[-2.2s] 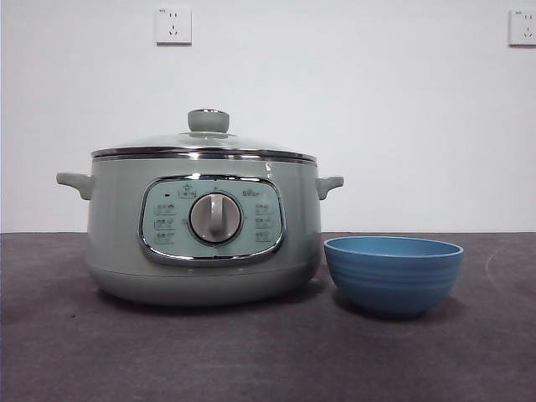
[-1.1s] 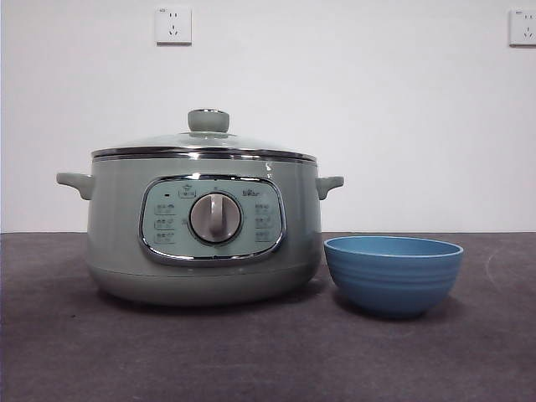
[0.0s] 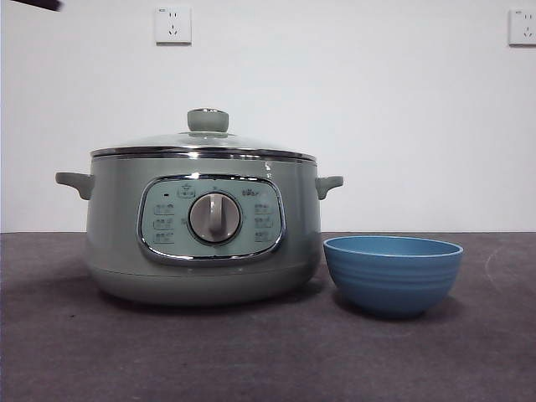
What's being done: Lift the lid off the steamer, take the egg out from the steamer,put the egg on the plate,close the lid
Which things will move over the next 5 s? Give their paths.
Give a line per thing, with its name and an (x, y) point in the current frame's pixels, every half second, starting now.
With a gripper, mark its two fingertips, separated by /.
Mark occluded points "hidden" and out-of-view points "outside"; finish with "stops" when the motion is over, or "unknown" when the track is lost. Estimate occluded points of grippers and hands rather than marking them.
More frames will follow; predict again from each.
glass steamer lid with knob: (204, 142) (204, 142) (204, 142) (204, 142) (204, 142) (204, 142) (198, 129) (189, 91) (179, 0) hidden hidden
left gripper: (60, 8)/(109, 0) (150, 48)/(203, 13) (179, 100)/(232, 82) (186, 126)/(238, 111) (194, 136)/(237, 129) (197, 134)/(232, 129) (190, 116)/(227, 111) (184, 100)/(222, 95) outside outside outside

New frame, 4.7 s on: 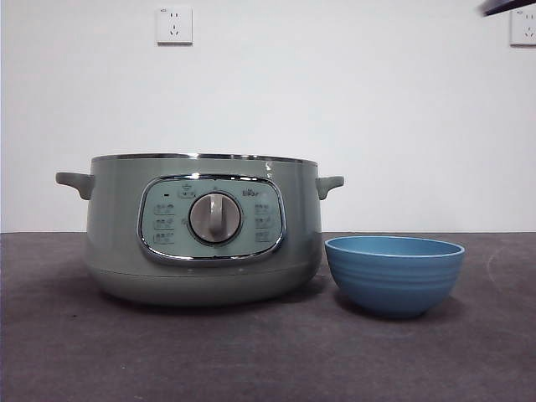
brown egg: hidden hidden hidden hidden hidden hidden (291, 21) (351, 137) (386, 233) (389, 275) hidden
right gripper: (431, 0)/(481, 13) (299, 4)/(357, 55) (197, 92)/(261, 133) (167, 179)/(226, 197) (163, 223)/(209, 230) (176, 219)/(206, 225) (263, 22)/(305, 38) (321, 143)/(364, 149) (357, 242)/(399, 242) (361, 284)/(401, 285) (360, 279)/(406, 281)

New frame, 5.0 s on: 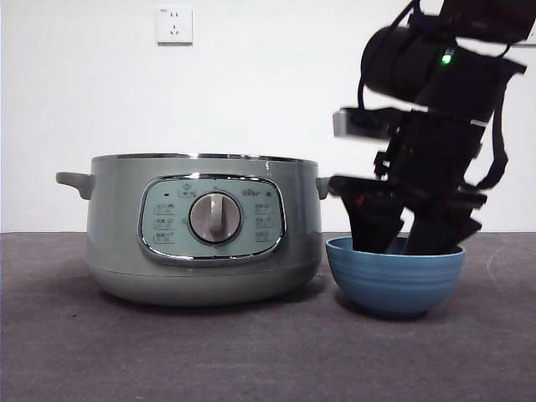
glass steamer lid with knob: hidden (150, 2) (171, 91) (194, 118) (203, 135) (205, 140) stops
left gripper: outside outside (171, 87)/(208, 81) (187, 99)/(221, 93) (196, 121)/(230, 116) (199, 130)/(233, 125) (200, 132)/(235, 128) (191, 119)/(240, 109) (175, 58)/(229, 23) outside outside

